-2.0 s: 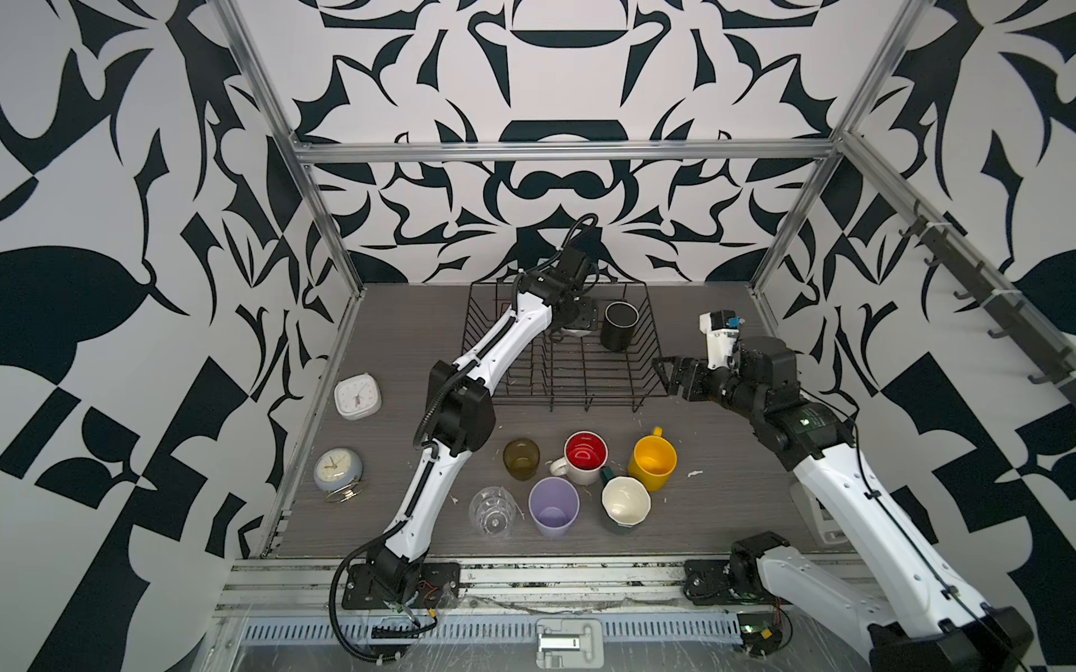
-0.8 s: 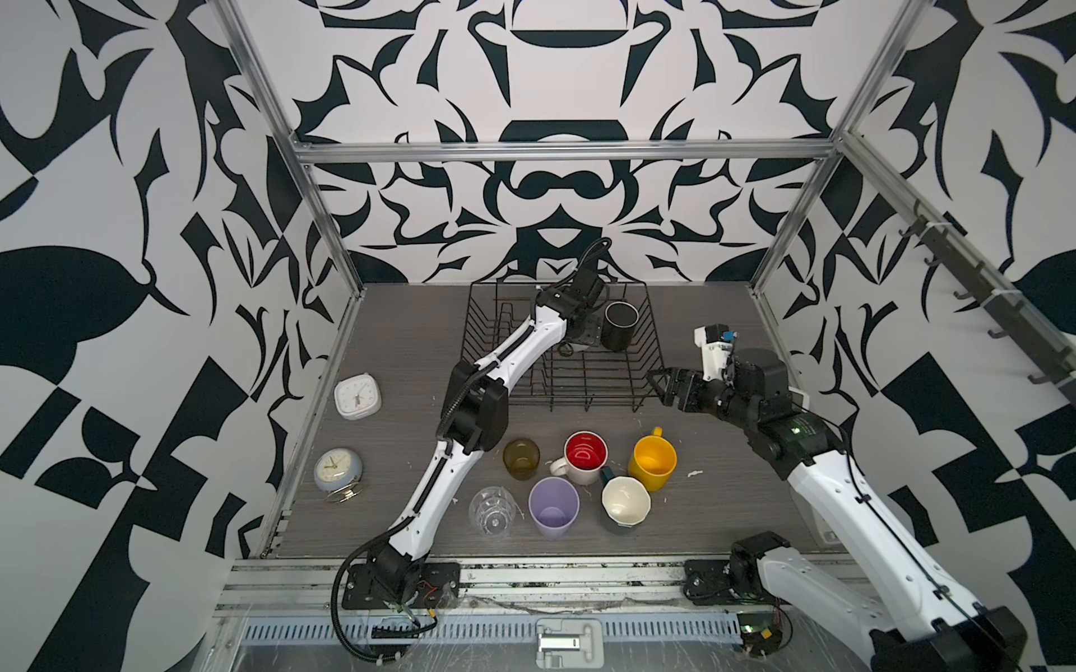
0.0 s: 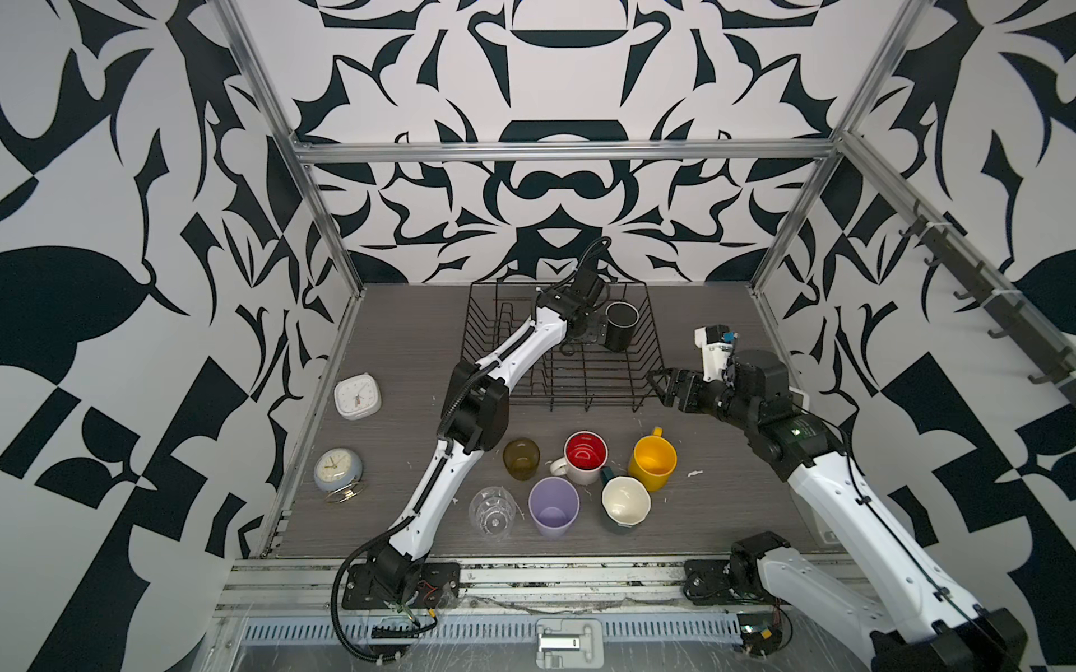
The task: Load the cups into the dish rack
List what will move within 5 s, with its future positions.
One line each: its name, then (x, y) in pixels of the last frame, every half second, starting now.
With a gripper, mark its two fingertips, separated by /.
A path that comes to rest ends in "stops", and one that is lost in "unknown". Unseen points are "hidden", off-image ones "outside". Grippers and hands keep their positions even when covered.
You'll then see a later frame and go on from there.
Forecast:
robot's left gripper: (562, 328)/(599, 332) (557, 323)/(596, 328) (538, 298)/(583, 301) (510, 329)/(556, 328) (567, 411)/(605, 420) (601, 469)/(631, 480) (607, 496)/(635, 506) (597, 504)/(622, 513) (597, 503)/(621, 512) stops
robot's right gripper: (648, 374)/(678, 377) (651, 376)/(680, 379) (656, 377)/(685, 378) (654, 377)/(683, 379) (656, 374)/(686, 376) (659, 377)/(690, 378) (664, 384)/(695, 385) stops

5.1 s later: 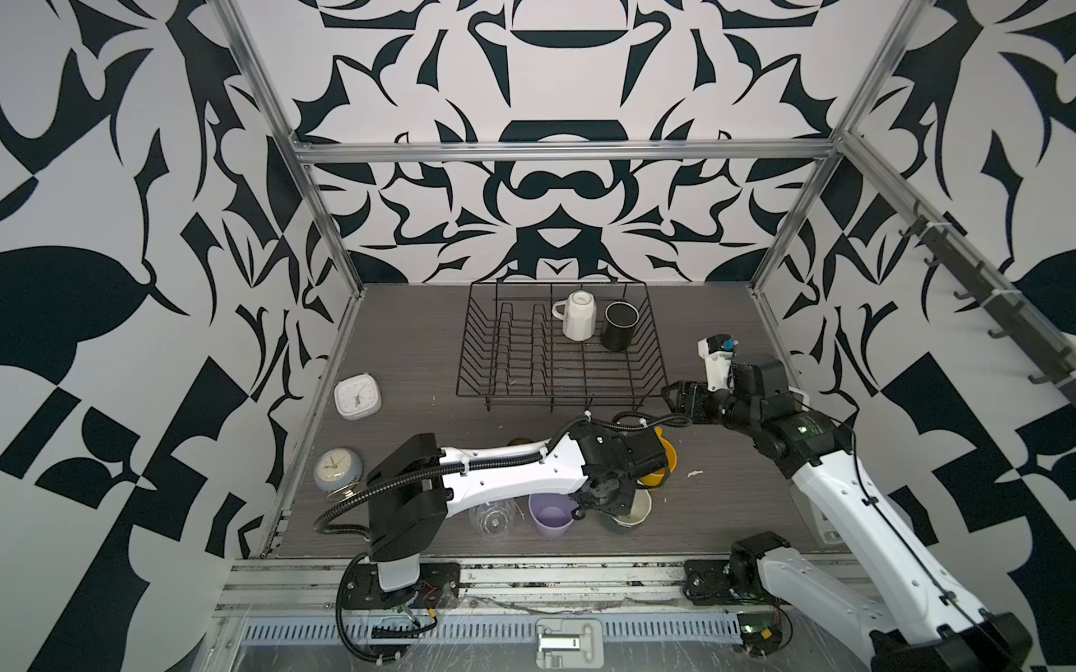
teal mug with cream interior: (627, 502) (624, 504) (602, 470) (565, 406) (555, 366) (576, 373) stops
robot's left gripper: (601, 501)/(613, 505) (604, 501)/(608, 502) (596, 468)/(600, 469) (531, 401)/(535, 402) (533, 363)/(535, 364) (551, 366)/(552, 367) (555, 365)/(556, 366) stops
robot's right gripper: (663, 391)/(693, 392) (661, 390)/(692, 392) (669, 383)/(701, 385) (658, 371)/(686, 370) (634, 365)/(650, 358) (628, 361)/(635, 350) (617, 361)/(621, 349) (597, 379)/(599, 361) (579, 383)/(581, 366) (575, 381)/(575, 364) (574, 382)/(571, 365)

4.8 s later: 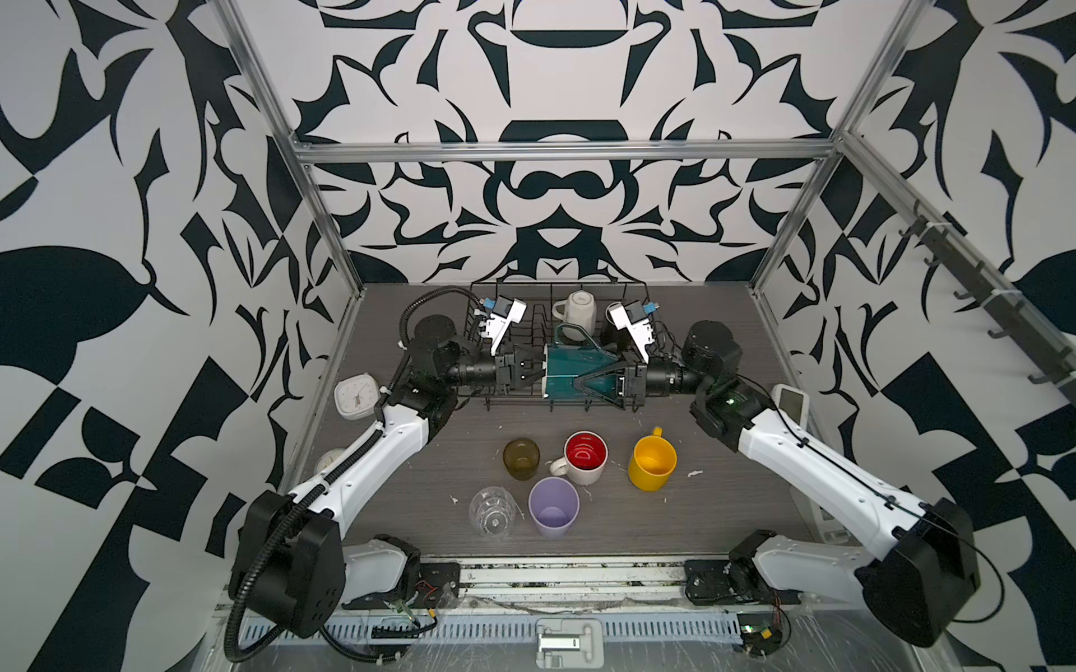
teal mug with cream interior: (582, 370) (582, 366) (580, 365) (578, 362) (578, 360) (591, 359) (609, 351) (614, 349) (618, 350) stops
robot's left gripper: (561, 363)/(561, 364) (561, 360)/(561, 361) (561, 359)/(561, 360) (559, 355)/(559, 356) (553, 341)/(556, 348) (518, 321)/(529, 334) (450, 321)/(484, 322) (405, 349)/(449, 337) (396, 358)/(442, 346) stops
robot's right gripper: (574, 381)/(573, 365) (573, 379)/(570, 363) (572, 377)/(569, 361) (571, 373)/(570, 358) (570, 369)/(572, 355) (582, 369)/(587, 353) (601, 362)/(624, 347) (610, 357)/(643, 343) (606, 355)/(638, 340) (606, 365)/(636, 349) (609, 365)/(637, 350)

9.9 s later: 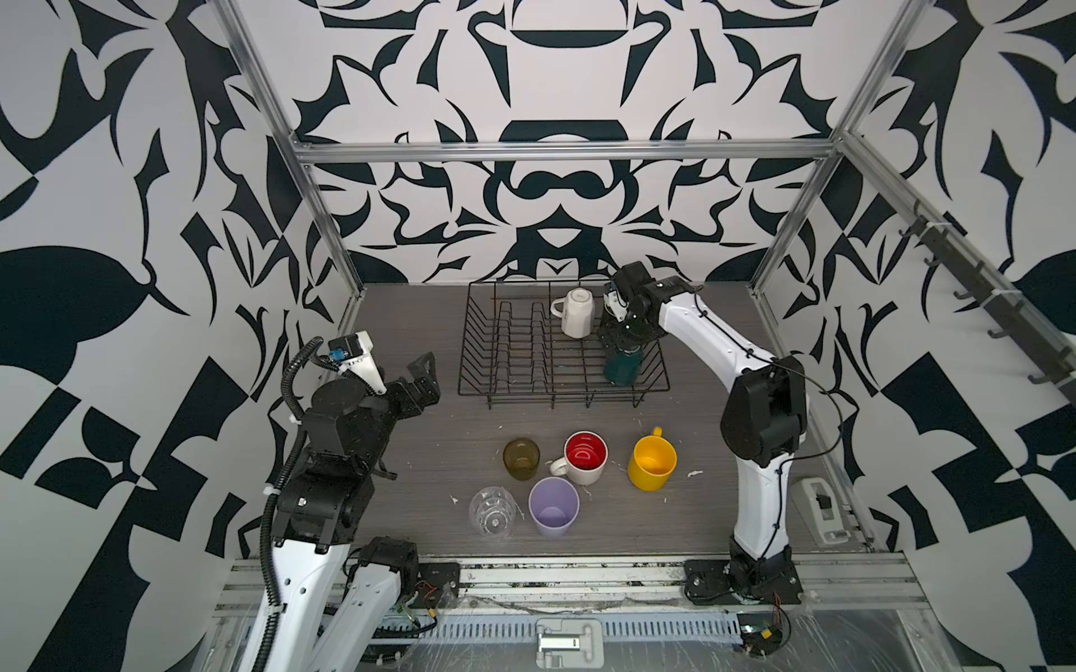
yellow mug: (652, 460) (652, 460) (652, 460) (652, 460) (652, 460) (650, 458) (642, 443) (627, 401) (585, 371) (559, 354) (545, 356)
robot's left gripper: (384, 368)/(432, 355) (383, 368)/(431, 355) (385, 366)/(433, 353) (384, 366)/(433, 352) (385, 365)/(433, 352) (387, 366)/(434, 353) (388, 365)/(435, 352) (413, 359)/(454, 346) (481, 352)/(501, 353) (500, 348)/(509, 357) (510, 351)/(518, 359)
robot's right gripper: (605, 350)/(641, 335) (617, 342)/(657, 329) (657, 408)/(688, 401) (656, 445)/(680, 439) (655, 451)/(677, 448) (661, 453)/(664, 452) (666, 440)/(669, 440) (646, 398)/(649, 398) (600, 361)/(602, 361) (574, 350)/(575, 350) (556, 355)/(556, 354)

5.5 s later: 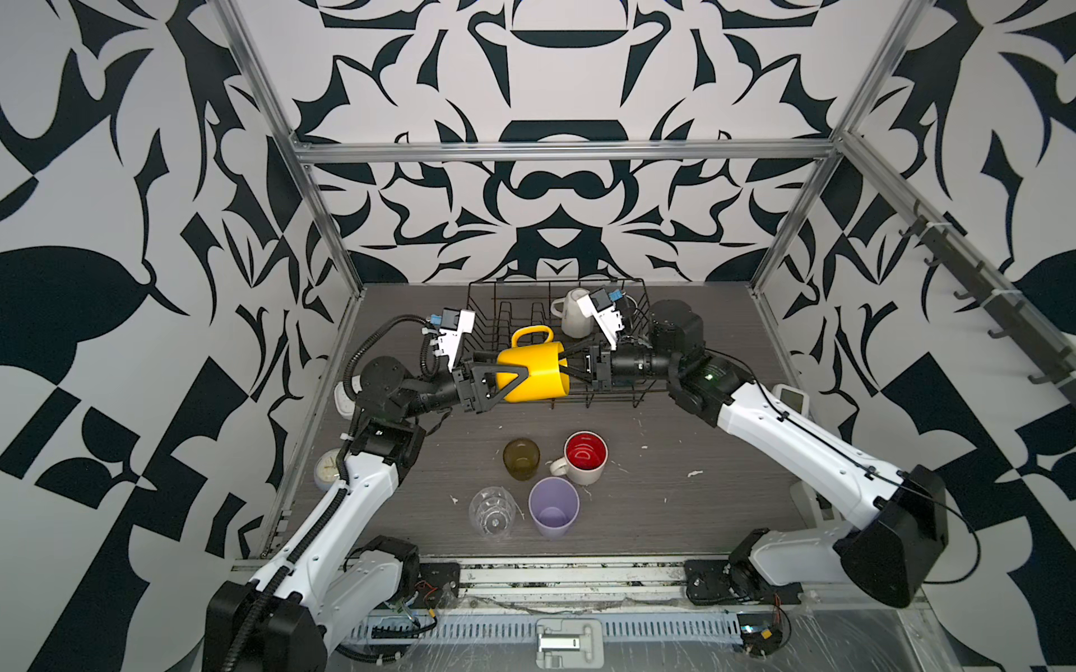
yellow mug: (533, 370) (531, 371) (527, 371) (522, 370) (521, 362) (524, 342) (528, 324) (544, 317) (563, 328) (569, 340) (568, 348)
robot's left gripper: (524, 360)/(528, 372) (534, 372)/(534, 388) (535, 374)/(535, 389) (536, 371)/(534, 384) (538, 368)/(536, 380) (537, 354)/(542, 365) (517, 329)/(544, 328) (530, 320)/(565, 319) (553, 326)/(589, 331) (552, 336)/(586, 342) (551, 347)/(584, 354)
robot's right gripper: (549, 361)/(549, 360) (547, 358)/(547, 356) (539, 359)/(540, 357) (535, 357)/(535, 355) (534, 355)/(536, 348) (572, 339)/(588, 322) (630, 346)/(660, 343) (634, 356)/(667, 355) (636, 366)/(671, 364) (639, 378)/(673, 375) (637, 383)/(671, 380)

